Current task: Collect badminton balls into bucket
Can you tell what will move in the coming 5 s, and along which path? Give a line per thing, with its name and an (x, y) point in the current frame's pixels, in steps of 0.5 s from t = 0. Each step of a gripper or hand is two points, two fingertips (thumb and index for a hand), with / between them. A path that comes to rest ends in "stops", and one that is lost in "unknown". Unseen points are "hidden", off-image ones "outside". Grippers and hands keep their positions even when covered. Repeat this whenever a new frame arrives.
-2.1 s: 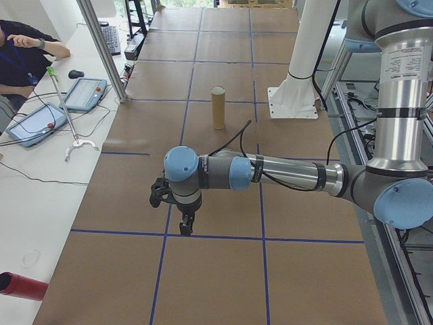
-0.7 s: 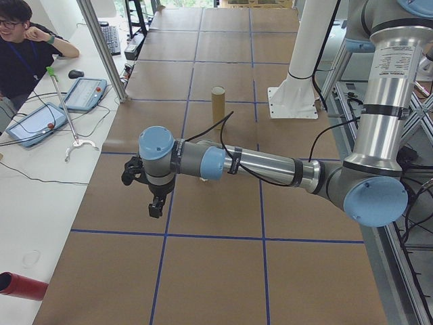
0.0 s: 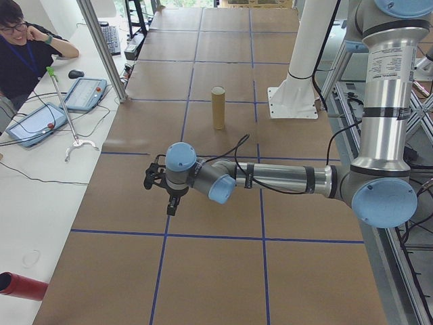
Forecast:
white shuttlecock: hidden hidden hidden hidden hidden hidden hidden hidden hidden (218, 136) (217, 113)
black robot gripper: (170, 215)/(173, 211) (184, 206)/(186, 201) (198, 196)/(200, 191) (211, 186)/(213, 181) (214, 181)/(216, 176) (214, 180)/(216, 176) (214, 178)/(216, 174) (216, 167)/(217, 164) (218, 152)/(220, 150) (220, 136)/(222, 134) (217, 111)/(221, 109)
human hand on the right: (28, 35)/(25, 25) (26, 33)/(23, 25) (25, 32)/(21, 25) (24, 30)/(18, 25) stops

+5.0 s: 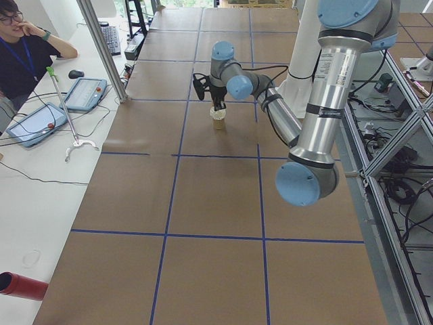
white shuttlecock: (217, 113) (217, 93) (216, 80) (216, 81) (215, 83) (217, 87) (218, 91) stops
black robot gripper: (217, 111)/(221, 109) (216, 90)/(219, 87) (215, 77)/(217, 74) (214, 79)/(216, 75) (213, 81)/(215, 77) (213, 83)/(214, 79) (206, 90)/(206, 85) (190, 100)/(191, 95) (175, 110)/(176, 105) (179, 154)/(181, 149) (185, 199)/(186, 194)
human hand on the right: (22, 30)/(16, 25) (21, 29)/(14, 24) (20, 29)/(13, 24) (20, 29)/(13, 26) (20, 30)/(13, 28) (21, 29)/(15, 27) (22, 30)/(16, 27) (22, 32)/(18, 30) (22, 34)/(20, 33) (22, 35)/(18, 32) (21, 35)/(16, 31)

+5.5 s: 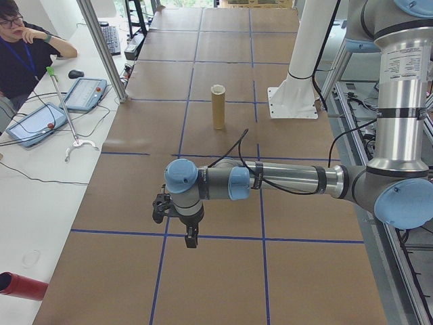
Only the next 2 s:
black robot gripper: (191, 248)/(192, 242) (188, 246)/(190, 241) (186, 245)/(188, 239) (184, 243)/(187, 238) (183, 242)/(185, 237)

